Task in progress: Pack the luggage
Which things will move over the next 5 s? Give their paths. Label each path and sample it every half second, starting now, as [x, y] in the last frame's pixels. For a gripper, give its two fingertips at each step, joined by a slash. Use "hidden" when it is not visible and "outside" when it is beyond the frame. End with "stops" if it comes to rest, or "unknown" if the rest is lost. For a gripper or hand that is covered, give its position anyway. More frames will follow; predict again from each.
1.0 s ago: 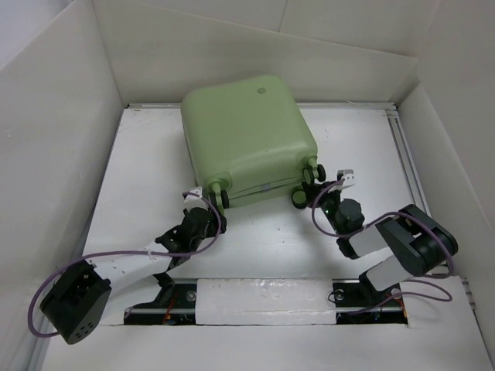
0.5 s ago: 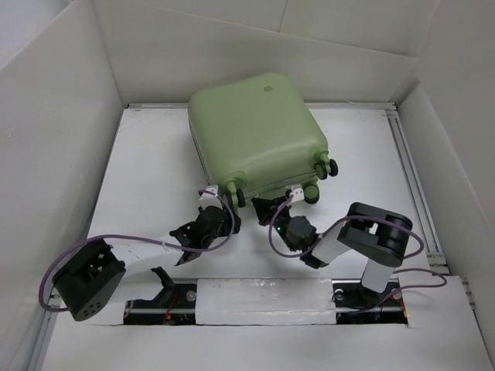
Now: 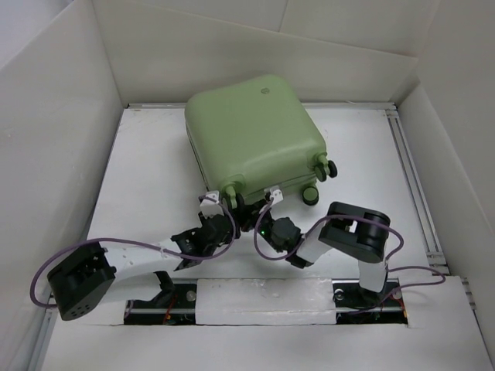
green hard-shell suitcase: [256, 142] [258, 147] [258, 148] [258, 148] [258, 148] [271, 144] stops
robot's left gripper: [227, 225]/[241, 223] [246, 233]/[260, 235] [234, 224]/[247, 230] [247, 217]/[265, 222] [248, 216]/[258, 218] [299, 204]/[308, 205] [282, 194]/[290, 196] [281, 205]/[291, 208] [277, 214]/[288, 217] [279, 213]/[288, 216] [277, 205]/[285, 207]
robot's right gripper: [229, 207]/[229, 207] [247, 217]/[247, 217] [250, 222]/[250, 222] [249, 222]/[249, 222] [250, 221]/[250, 221] [297, 210]/[297, 210] [294, 221]/[294, 221] [296, 218]/[303, 218] [306, 207]/[318, 206] [301, 206]/[309, 202] [299, 205]/[299, 205]

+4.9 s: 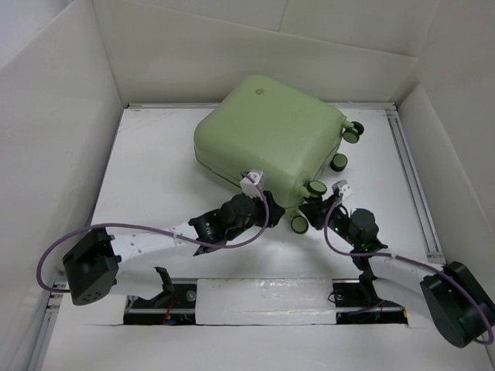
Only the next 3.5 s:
green hard-shell suitcase: [271, 145] [272, 144] [272, 143] [267, 141] [264, 140] [259, 139] stops
robot's left gripper: [277, 207]/[285, 209] [293, 190]/[301, 192] [305, 197]/[311, 199] [267, 186]/[274, 187] [208, 176]/[217, 172] [199, 192]/[209, 188] [214, 211]/[222, 210] [204, 208]/[223, 207]
robot's right gripper: [298, 206]/[299, 205] [300, 207]/[300, 207] [286, 215]/[286, 215] [254, 209]/[254, 209] [252, 210]/[252, 210] [215, 206]/[228, 204] [233, 208]/[256, 202] [277, 224]/[298, 218]

